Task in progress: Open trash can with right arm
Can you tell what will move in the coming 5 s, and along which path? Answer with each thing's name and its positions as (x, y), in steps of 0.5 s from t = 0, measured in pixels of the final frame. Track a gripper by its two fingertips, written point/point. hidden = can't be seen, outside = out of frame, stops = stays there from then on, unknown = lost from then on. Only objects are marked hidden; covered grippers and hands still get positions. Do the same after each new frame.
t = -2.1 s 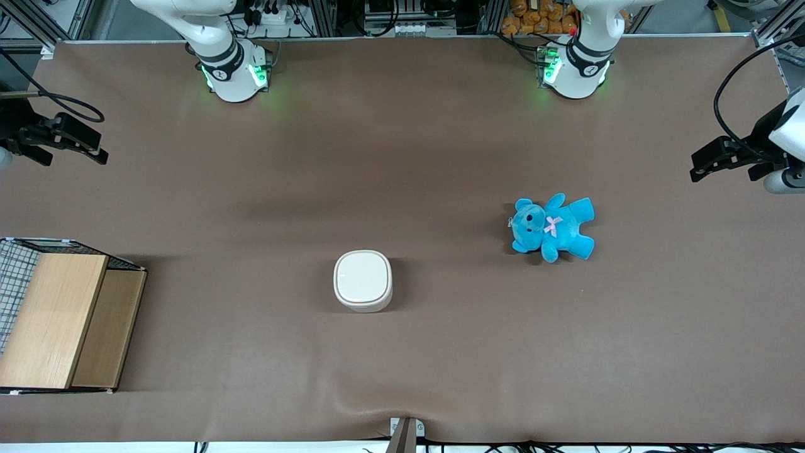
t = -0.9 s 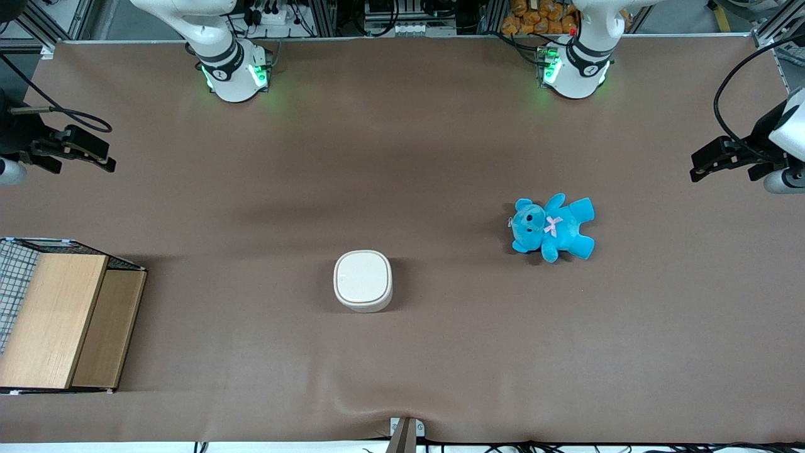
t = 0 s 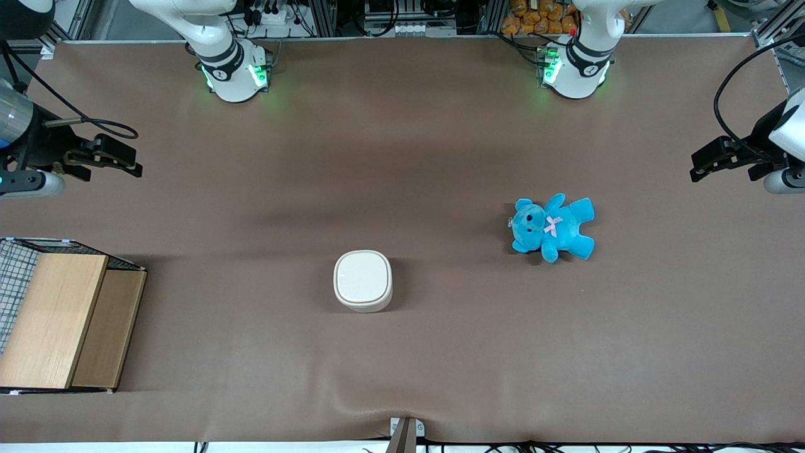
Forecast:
gripper: (93, 177)/(141, 173) (118, 183)/(164, 180) (163, 205)/(207, 203) (203, 233)/(243, 232) (248, 250)/(277, 252) (293, 259)/(300, 261) (314, 272)/(314, 272) (337, 285)/(337, 285) (337, 285)/(338, 285) (344, 282)/(344, 282) (344, 283)/(344, 283)

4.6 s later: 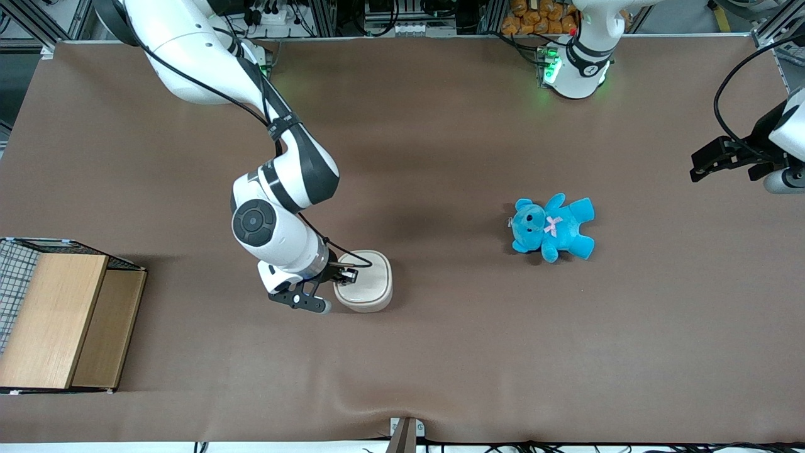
gripper: (345, 281)/(345, 281) (344, 284)/(344, 284) (345, 283)/(345, 284) (346, 276)/(346, 276) (350, 266)/(350, 266) (356, 252)/(357, 252) (344, 225)/(349, 227) (272, 224)/(304, 234) (197, 218)/(237, 227) (118, 213)/(161, 216) (58, 179)/(105, 180)

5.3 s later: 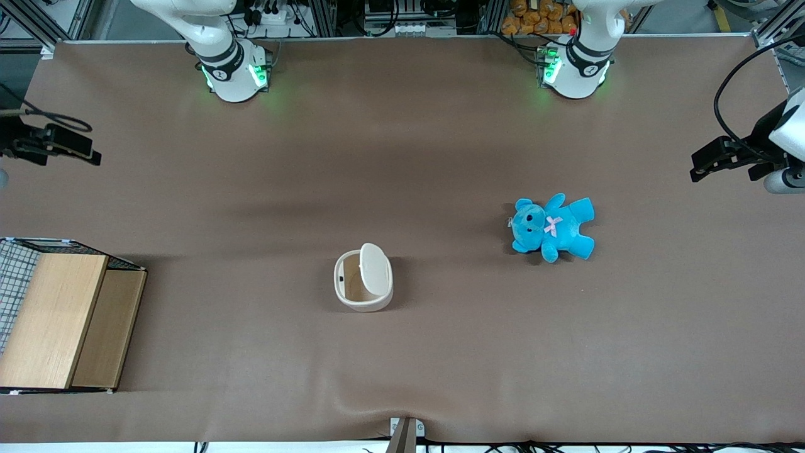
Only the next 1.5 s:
gripper: (51, 162)/(100, 162) (50, 150)/(99, 150) (40, 146)/(92, 146) (32, 146)/(84, 146)

